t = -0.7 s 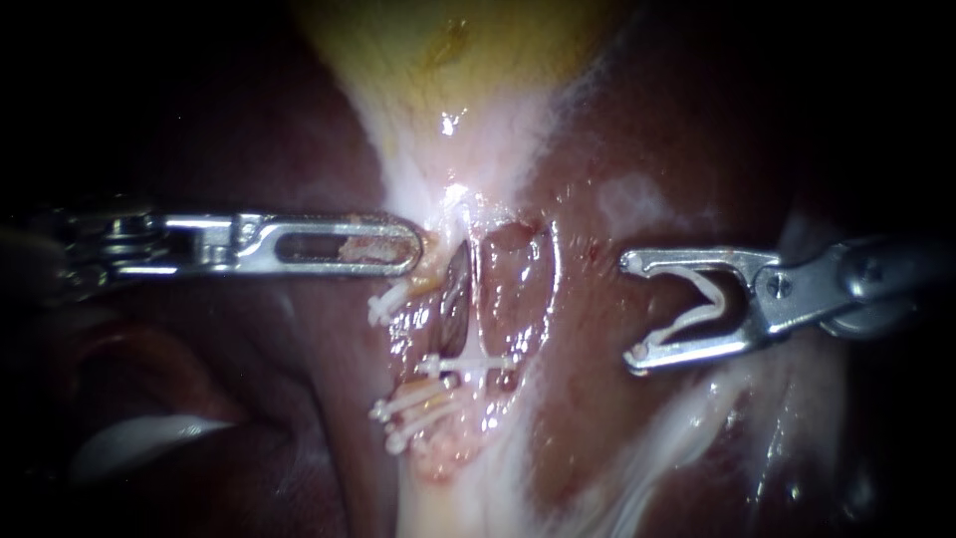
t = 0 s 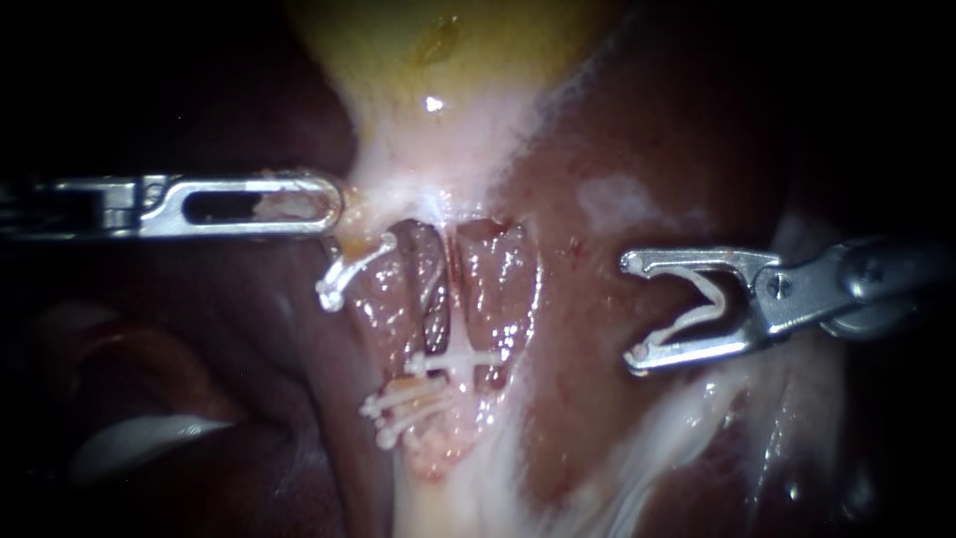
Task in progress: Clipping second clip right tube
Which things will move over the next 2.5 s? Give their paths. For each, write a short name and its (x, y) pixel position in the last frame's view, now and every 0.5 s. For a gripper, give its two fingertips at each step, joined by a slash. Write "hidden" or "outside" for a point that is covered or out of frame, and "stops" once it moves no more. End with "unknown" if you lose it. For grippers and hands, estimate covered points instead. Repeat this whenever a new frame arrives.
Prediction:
white surgical clip: (687, 306) (622, 313) (557, 320) (491, 327) (474, 338) (457, 350)
right gripper: (624, 260)/(629, 363) (571, 273)/(563, 366) (517, 286)/(496, 368) (463, 299)/(430, 371) (437, 321)/(416, 369) (411, 342)/(402, 368)

